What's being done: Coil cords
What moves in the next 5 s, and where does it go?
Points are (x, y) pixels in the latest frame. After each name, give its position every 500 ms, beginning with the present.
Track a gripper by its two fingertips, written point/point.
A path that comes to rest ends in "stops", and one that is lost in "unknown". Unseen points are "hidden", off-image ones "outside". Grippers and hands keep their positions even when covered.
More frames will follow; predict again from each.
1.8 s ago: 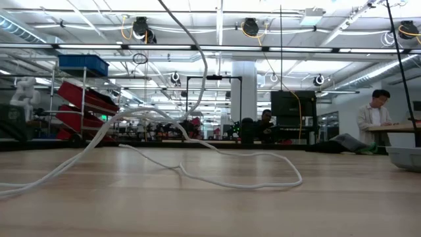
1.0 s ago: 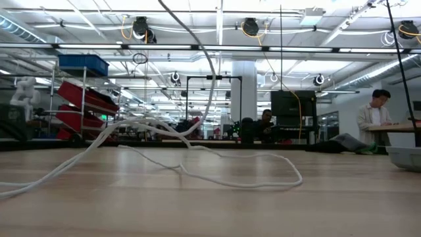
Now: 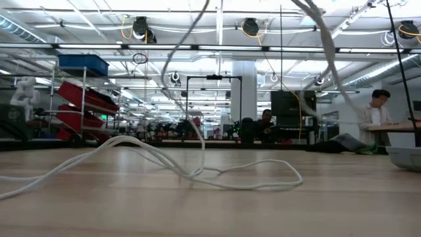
white cord: (207, 124) (192, 119) (176, 115) (161, 138) (163, 139) (162, 141) (139, 133) (140, 125) (135, 125) (138, 131) (163, 147)
black robot gripper: outside outside outside outside outside outside outside outside outside (133, 14)/(138, 19) (192, 81)/(198, 87)

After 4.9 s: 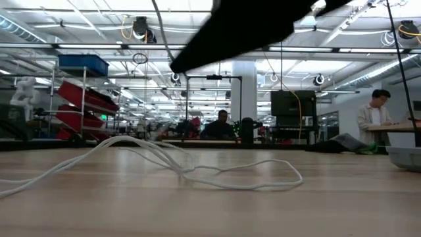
white cord: (159, 144) (177, 161) (191, 158) (193, 144) (158, 150) (142, 132) (134, 135) (134, 133) (134, 136) (159, 134) (188, 146)
black robot gripper: (170, 66)/(176, 72) (281, 142)/(287, 147) (344, 145)/(353, 150) (352, 72)/(362, 76) outside outside outside outside outside outside outside

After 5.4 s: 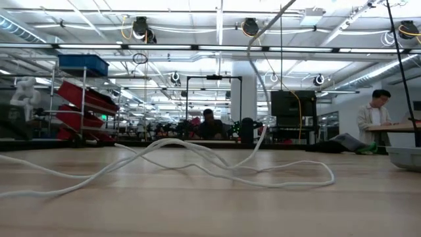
white cord: (192, 145) (184, 150) (158, 155) (136, 148) (129, 147) (130, 151) (132, 150) (141, 149) (161, 147) (177, 144) (181, 141)
black robot gripper: outside outside outside (103, 2)/(107, 10) outside outside outside (92, 5)/(97, 16) outside outside outside

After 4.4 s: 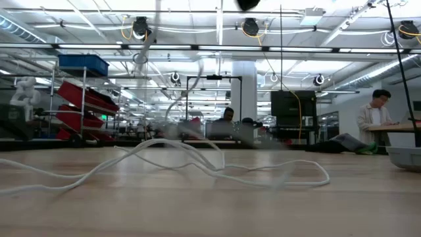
white cord: (176, 145) (180, 141) (183, 138) (185, 133) (188, 118) (187, 120) (184, 124) (181, 127) (178, 130) (174, 131) (171, 132)

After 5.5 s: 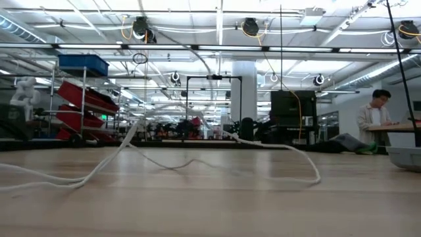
white cord: (166, 129) (165, 127) (164, 126) (164, 127) (166, 133) (173, 146) (189, 151) (191, 156) (153, 148) (140, 143) (138, 142)
black robot gripper: outside outside outside outside outside (183, 55)/(189, 63) (277, 78)/(284, 84) (340, 56)/(349, 62) outside outside outside

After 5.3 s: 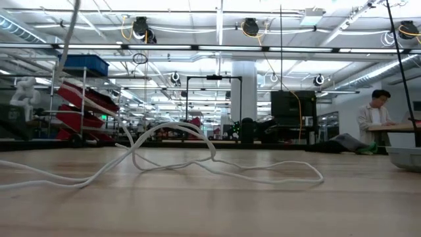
white cord: (137, 141) (137, 140) (137, 139) (137, 138) (145, 141) (163, 145) (175, 144) (180, 142) (183, 140) (181, 139) (179, 138)

